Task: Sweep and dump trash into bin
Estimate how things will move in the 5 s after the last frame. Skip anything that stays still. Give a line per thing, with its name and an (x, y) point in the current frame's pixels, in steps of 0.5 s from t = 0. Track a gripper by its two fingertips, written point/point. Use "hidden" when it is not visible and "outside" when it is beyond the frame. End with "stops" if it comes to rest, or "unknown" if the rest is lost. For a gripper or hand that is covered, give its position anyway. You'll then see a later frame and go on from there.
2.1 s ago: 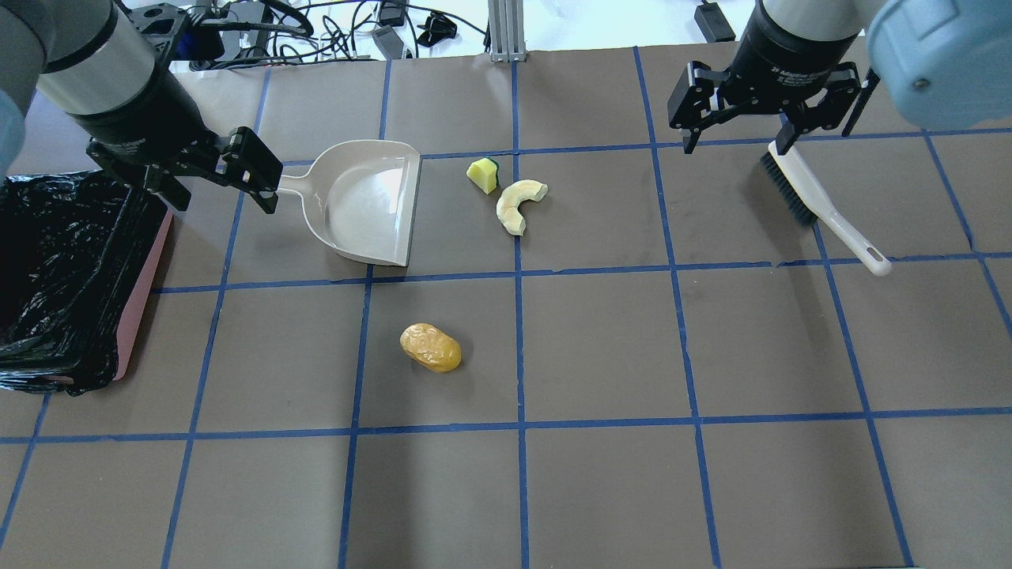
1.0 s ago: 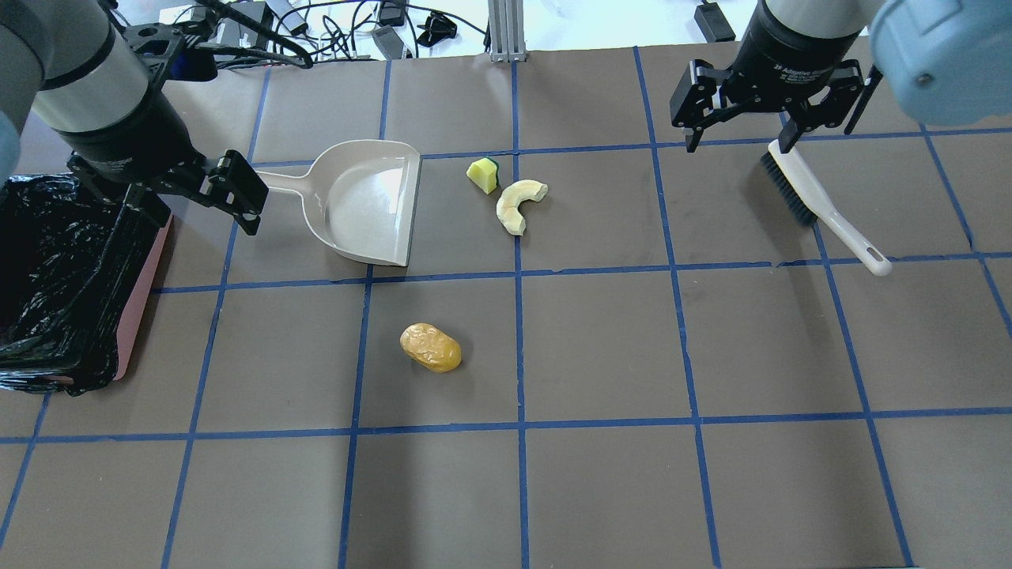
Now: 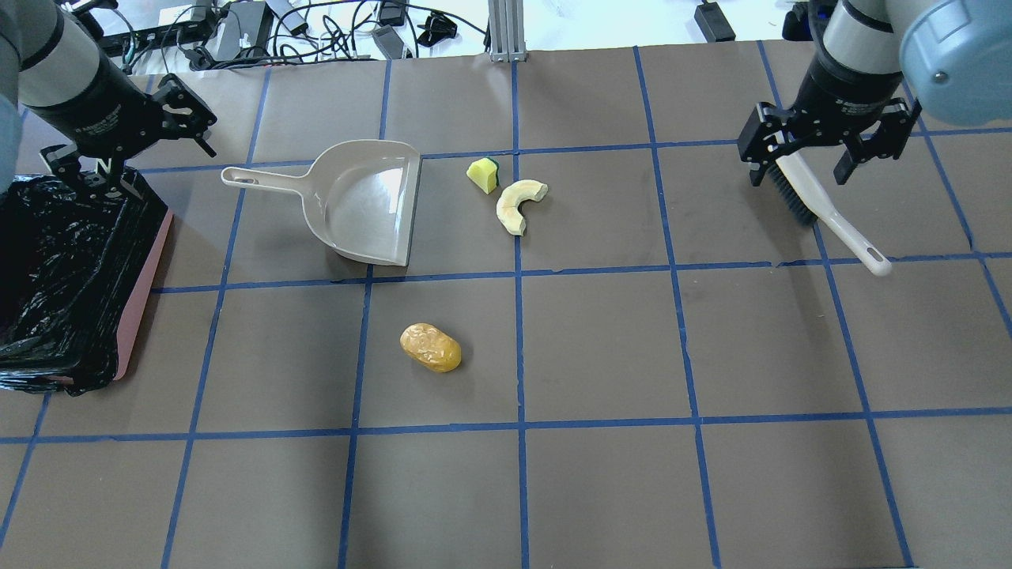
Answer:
beige dustpan: (354, 198) (354, 198) (354, 198) (354, 198) (354, 198) (354, 198) (354, 198) (366, 196) (379, 188) (389, 171) (397, 166)
white hand brush with black bristles: (819, 201) (819, 201) (819, 201) (819, 201) (819, 201) (818, 200) (816, 198) (794, 181) (708, 179) (613, 188) (541, 206)
robot's left gripper: (143, 198)/(211, 156) (201, 200)/(240, 147) (251, 197)/(273, 145) (248, 203)/(264, 154) (249, 201)/(263, 152) (252, 202)/(266, 155) (262, 191)/(267, 174) (269, 182)/(274, 165) (284, 169)/(289, 152) (298, 164)/(300, 147) (305, 165)/(307, 148)
robot's right gripper: (757, 180)/(835, 178) (849, 225)/(914, 208) (851, 252)/(901, 227) (841, 259)/(886, 236) (841, 259)/(877, 240) (847, 255)/(871, 243) (855, 250)/(868, 243) (827, 234)/(845, 230) (708, 235)/(727, 234) (594, 248)/(611, 248) (534, 264)/(550, 264)

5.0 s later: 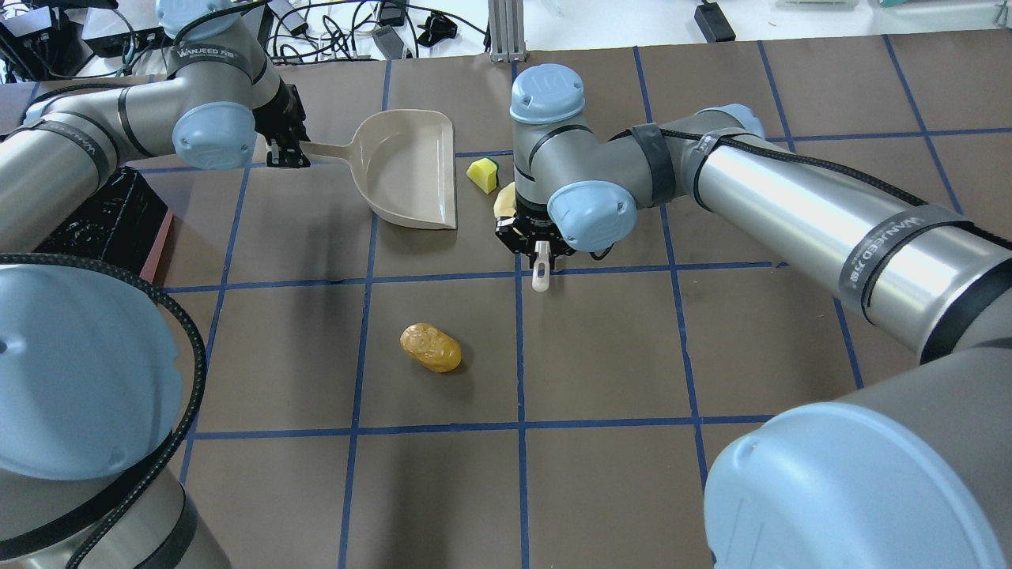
beige dustpan: (397, 166) (399, 166) (400, 168) (400, 168) (400, 169) (401, 172) (402, 174) (401, 176) (391, 188) (365, 212) (341, 265)
white hand brush with black bristles: (542, 205) (508, 211) (442, 216) (411, 202) (430, 203) (471, 210) (494, 217) (444, 217) (451, 223) (496, 256) (502, 347)
yellow sponge piece: (482, 174) (482, 174) hidden hidden hidden hidden (416, 179) (414, 181) (402, 194) (374, 215) (351, 266)
pale curved bread piece: (512, 204) (495, 207) hidden hidden hidden hidden (435, 209) (414, 210) hidden (372, 249) (347, 304)
robot's left gripper: (305, 165)/(307, 148) (309, 167)/(311, 150) (311, 168)/(313, 151) (310, 167)/(313, 151) (310, 168)/(313, 151) (311, 168)/(314, 151) (311, 169)/(314, 152) (312, 171)/(315, 154) (305, 176)/(310, 159) (257, 190)/(265, 174) (233, 242)/(244, 225)
robot's right gripper: (537, 263)/(553, 264) (480, 271)/(496, 272) (416, 275)/(433, 276) (389, 261)/(406, 262) (405, 249)/(423, 251) (495, 254)/(514, 256) (469, 275)/(486, 280) (417, 273)/(434, 277) (443, 276)/(461, 277) (512, 330)/(532, 331) (529, 414)/(549, 420)

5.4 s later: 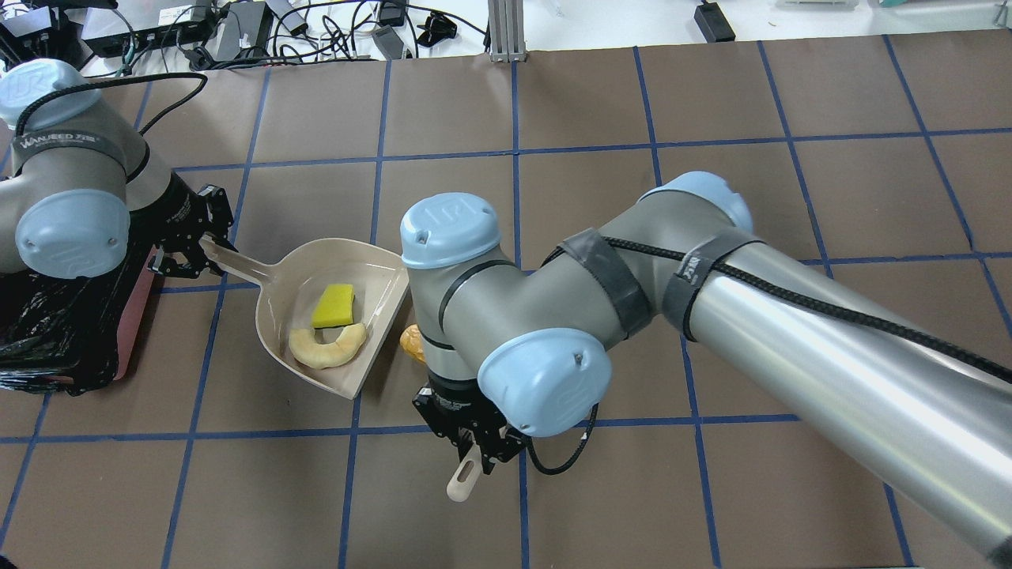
beige dustpan: (323, 307) (330, 315) (334, 315) (338, 318) (341, 318) (346, 317) (323, 278) (221, 226) (133, 216) (57, 215) (13, 212)
white hand brush with black bristles: (506, 419) (464, 428) (452, 422) (379, 351) (391, 326) (502, 277) (612, 206) (762, 182) (798, 182) (805, 187) (807, 187)
yellow sponge piece: (334, 307) (342, 311) (346, 311) hidden hidden (332, 292) (310, 254) (214, 201) (127, 188) (51, 184) (9, 178)
pale curved bread piece: (327, 348) (339, 353) (342, 354) hidden hidden (346, 341) (318, 305) (218, 257) (127, 247) (48, 244) (9, 238)
golden-brown potato: (430, 348) hidden hidden hidden hidden (370, 280) (352, 243) (259, 193) (175, 183) (98, 184) (44, 189)
robot's left gripper: (221, 274)/(233, 256) (235, 286)/(244, 267) (239, 290)/(248, 272) (242, 290)/(250, 271) (243, 292)/(252, 273) (248, 291)/(257, 272) (211, 232)/(223, 213) (125, 182)/(138, 162) outside/(10, 147) outside outside
robot's right gripper: (471, 459)/(489, 467) (434, 467)/(452, 474) (414, 452)/(432, 458) (351, 407)/(368, 413) (355, 386)/(372, 391) (471, 328)/(489, 333) (636, 251)/(655, 253) (781, 234)/(799, 234) (819, 236)/(836, 234) (822, 239)/(839, 236) (814, 227)/(858, 221)

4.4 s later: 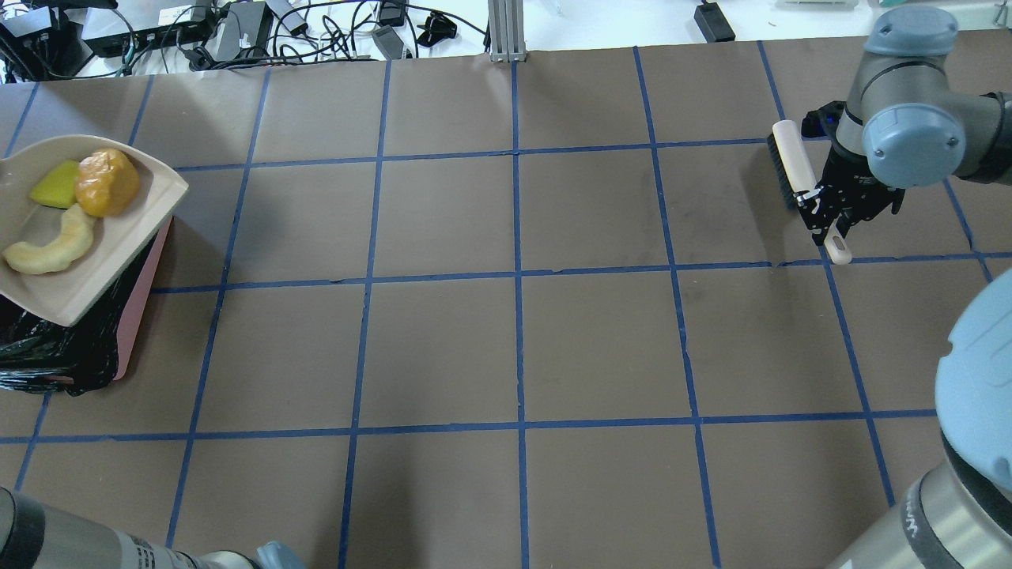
beige dustpan: (63, 215) (20, 213) (2, 205) (0, 186) (1, 174) (6, 167) (9, 157) (7, 152) (2, 165) (2, 176) (4, 185)
yellow sponge piece: (57, 185) (16, 179) (3, 173) (9, 168) (15, 168) (21, 162) (26, 171) (24, 186) (17, 202) (15, 213) (17, 220)
pale curved bread piece: (54, 245) (15, 239) (0, 230) hidden (2, 224) hidden hidden hidden hidden hidden hidden
golden-brown potato: (106, 183) (52, 188) (34, 192) (26, 208) (38, 328) (39, 322) stops
robot's right gripper: (821, 240)/(838, 237) (816, 229)/(854, 224) (816, 181)/(882, 173) (861, 117)/(945, 110) (738, 120)/(829, 120) (700, 109)/(790, 111) (679, 104)/(763, 106) (715, 114)/(805, 110) (718, 111)/(810, 108) (717, 109)/(811, 106) (709, 108)/(801, 108)

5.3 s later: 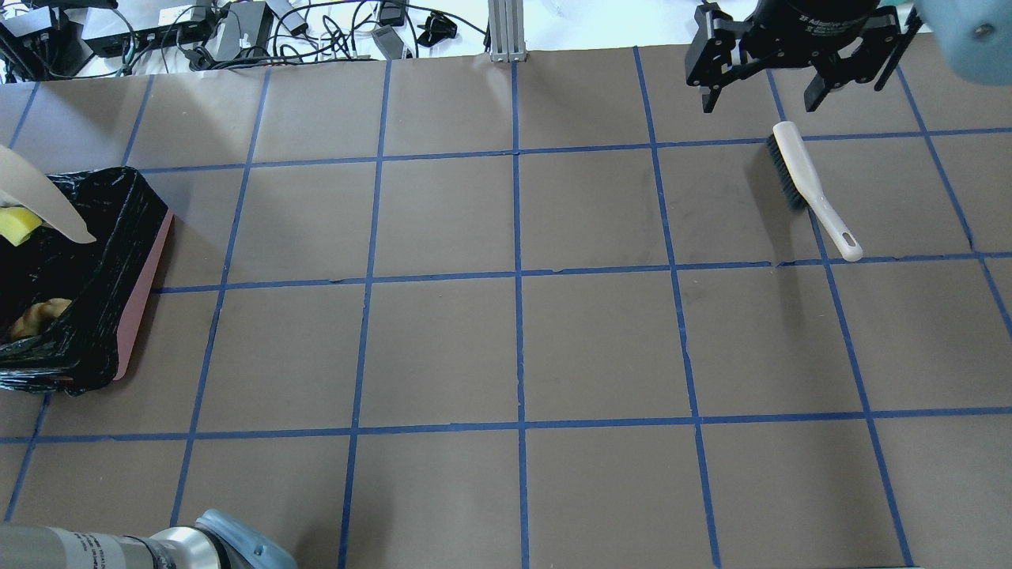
beige dustpan: (5, 190) (5, 197) (6, 205) (28, 208) (121, 197) (214, 186) (274, 179) (320, 175) (349, 170) (357, 167) (364, 172)
robot's left gripper: outside outside outside outside outside/(6, 64) (108, 122)/(122, 101) (185, 148)/(194, 128) (226, 169)/(231, 150) (249, 175)/(251, 157) (258, 178)/(258, 160) (268, 182)/(269, 164)

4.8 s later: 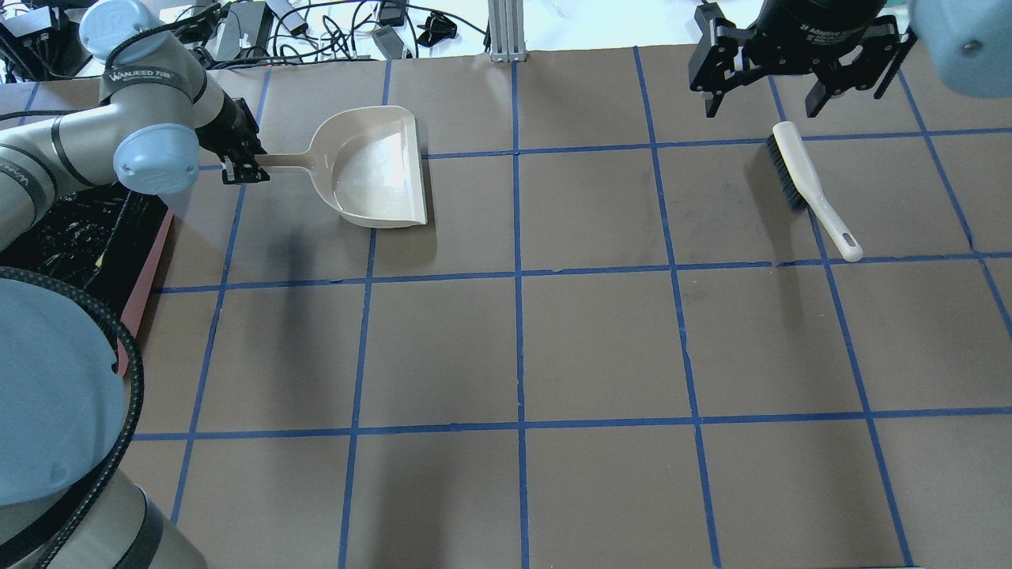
beige dustpan: (362, 166) (367, 181) (367, 187) (366, 189) (363, 190) (360, 190) (358, 191) stops
robot's left gripper: (265, 179)/(266, 162) (270, 186)/(272, 168) (271, 188)/(273, 170) (271, 187)/(274, 170) (269, 186)/(272, 169) (264, 187)/(268, 170) (263, 190)/(266, 173) (260, 189)/(263, 171) (260, 192)/(264, 173) (256, 188)/(262, 159) (253, 142)/(269, 106)
robot's right gripper: (713, 111)/(804, 112) (710, 128)/(799, 128) (708, 130)/(794, 131) (709, 131)/(796, 131) (710, 128)/(798, 128) (712, 125)/(800, 126) stops

